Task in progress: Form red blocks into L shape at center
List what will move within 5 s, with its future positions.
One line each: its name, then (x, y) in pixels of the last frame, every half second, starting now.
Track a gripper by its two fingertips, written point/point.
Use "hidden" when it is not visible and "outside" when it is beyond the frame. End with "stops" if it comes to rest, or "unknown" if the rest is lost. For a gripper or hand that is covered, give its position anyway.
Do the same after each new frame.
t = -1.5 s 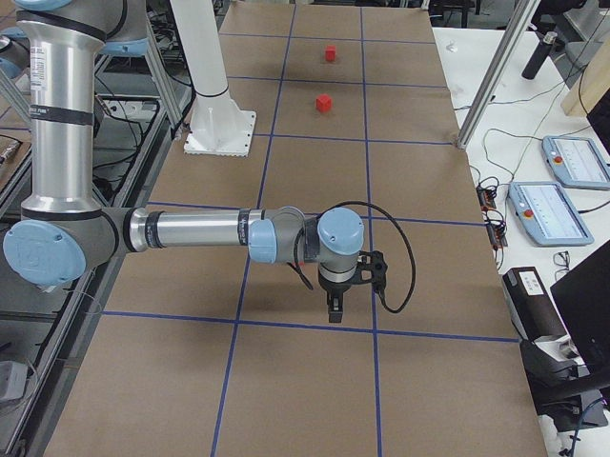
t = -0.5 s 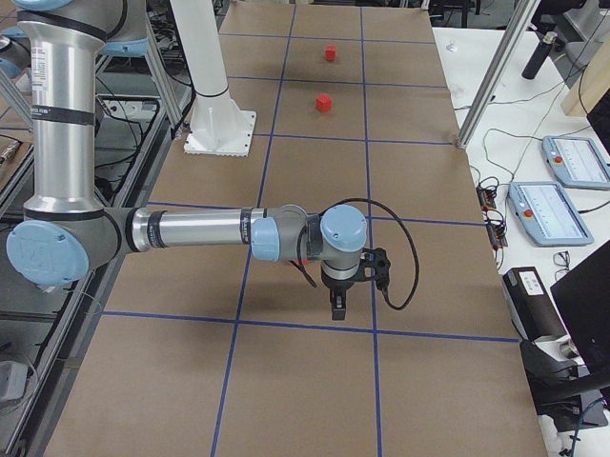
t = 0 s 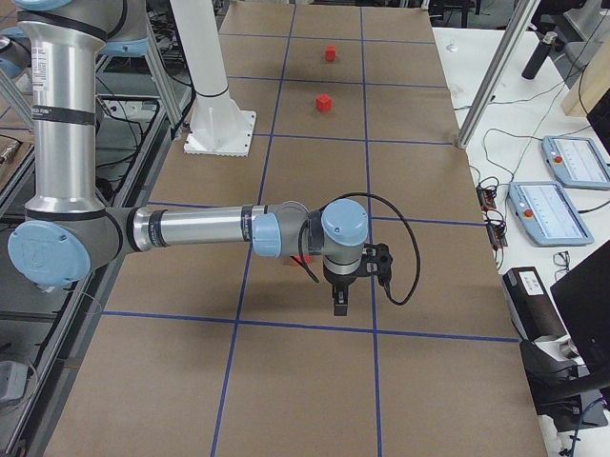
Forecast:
red block: (323, 103) (323, 103) (323, 103) (323, 103) (323, 103) (323, 103) (323, 103) (323, 103) (324, 101) (330, 101) (343, 116)
robot's left gripper: outside outside (357, 11)/(359, 19) (341, 51)/(348, 60) (330, 78)/(339, 87) (321, 89)/(330, 99) (321, 94)/(331, 105) (322, 96)/(331, 107) (324, 98)/(330, 105) (332, 96)/(335, 103) (348, 116)/(348, 124)

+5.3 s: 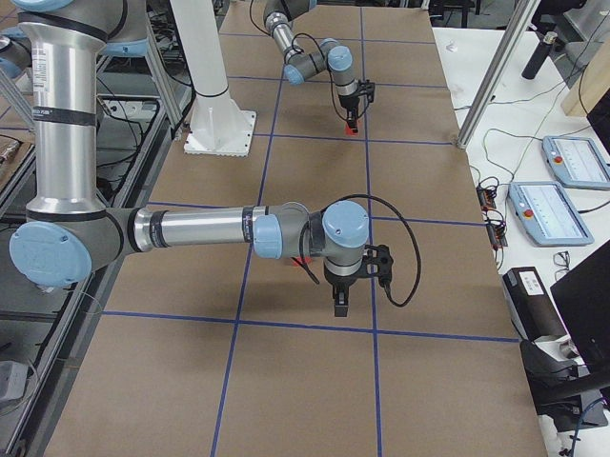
robot's left gripper: (356, 123)/(355, 132) (359, 126)/(358, 135) (359, 128)/(359, 137) (357, 130)/(357, 139) (357, 131)/(356, 139) (358, 126)/(357, 140) (369, 111)/(369, 124) (378, 78)/(380, 90) (379, 59)/(381, 70) stops
robot's right gripper: (339, 276)/(340, 309) (339, 275)/(340, 309) (339, 276)/(340, 309) (340, 276)/(341, 309) (340, 276)/(341, 309) (340, 275)/(341, 308) (357, 260)/(362, 292) (356, 229)/(362, 259) (333, 224)/(342, 250) (316, 217)/(322, 241) (301, 228)/(308, 251)

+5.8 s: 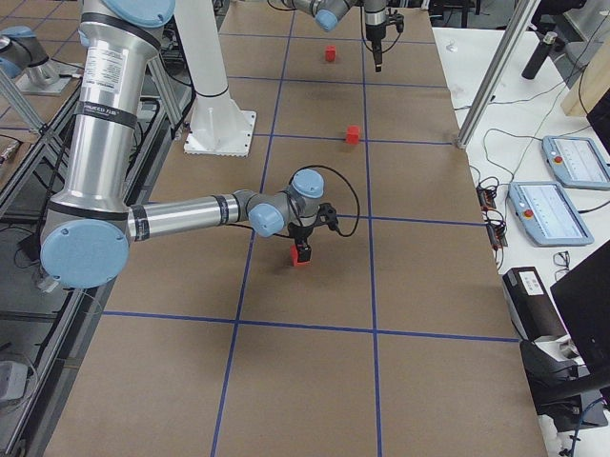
red block: (299, 254) (299, 254) (299, 254) (299, 254) (301, 250) (303, 246) (313, 223) (330, 183) (346, 145) (339, 132) (332, 121)
robot's left gripper: (376, 60)/(378, 71) (376, 60)/(378, 71) (376, 60)/(377, 72) (376, 60)/(377, 72) (375, 60)/(377, 72) (375, 60)/(377, 72) (376, 60)/(377, 72) (380, 53)/(379, 65) (379, 50)/(377, 61) (385, 33)/(385, 43) (385, 25)/(383, 35)
robot's right gripper: (292, 239)/(299, 262) (291, 244)/(298, 267) (294, 242)/(302, 264) (294, 243)/(302, 264) (290, 245)/(298, 266) (290, 250)/(295, 263) (299, 230)/(305, 243) (331, 183)/(336, 194) (334, 140)/(338, 150) (324, 123)/(327, 132) (325, 119)/(326, 127)

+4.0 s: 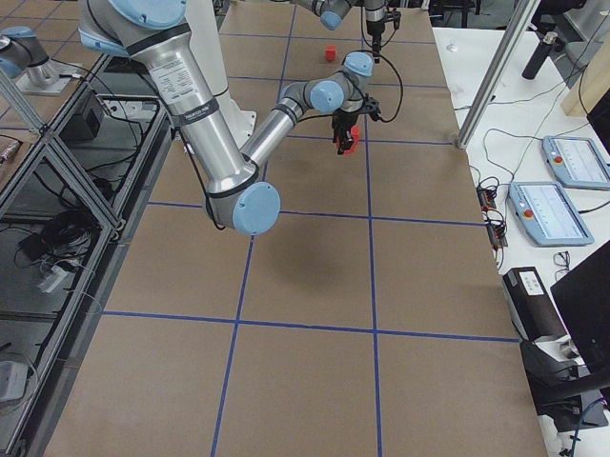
red block: (347, 146) (339, 132) (332, 120) (333, 125) (334, 127) (336, 129) (337, 130) (339, 131) stops
robot's left gripper: (379, 50)/(377, 62) (385, 34)/(384, 44) (385, 25)/(383, 36) stops
robot's right gripper: (334, 141)/(339, 151) (324, 124)/(327, 132) (325, 119)/(326, 127) (327, 123)/(327, 131) (329, 126)/(329, 134) (331, 128)/(331, 136) (331, 128)/(331, 137) stops

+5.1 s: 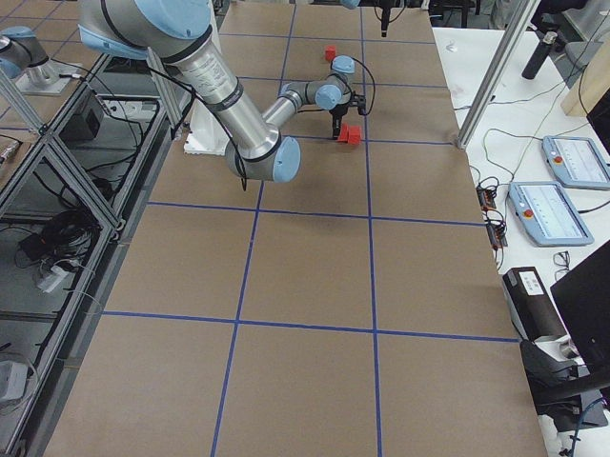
robot's left gripper: (386, 26)/(383, 36) (386, 26)/(383, 36) (386, 26)/(383, 37) (386, 26)/(383, 37) (386, 26)/(383, 36) (383, 26)/(381, 36) (370, 25)/(369, 34) (354, 28)/(355, 37) (338, 37)/(339, 45) (332, 44)/(332, 53) (330, 45)/(330, 54)
robot's right gripper: (335, 131)/(335, 139) (335, 131)/(335, 139) (336, 131)/(336, 139) (337, 130)/(337, 140) (339, 128)/(339, 139) (348, 108)/(348, 125) (365, 97)/(364, 115) (375, 123)/(377, 140) (375, 143)/(379, 161) stops

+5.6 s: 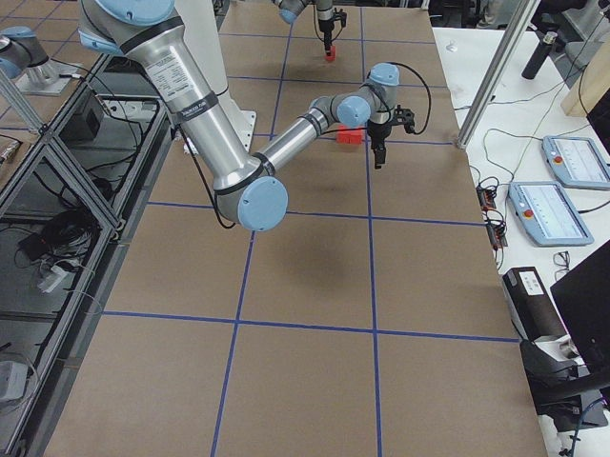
red block: (330, 53) (330, 53) (330, 53) (330, 53) (331, 52) (333, 51) (335, 50) (349, 49) (367, 49) hidden hidden
robot's left gripper: (330, 46)/(329, 55) (330, 47)/(329, 56) (331, 47)/(329, 57) (331, 48)/(329, 57) (331, 49)/(330, 57) (332, 49)/(331, 57) (334, 49)/(333, 55) (351, 43)/(352, 49) (366, 50)/(371, 55) (371, 81)/(382, 84) (367, 95)/(378, 97)

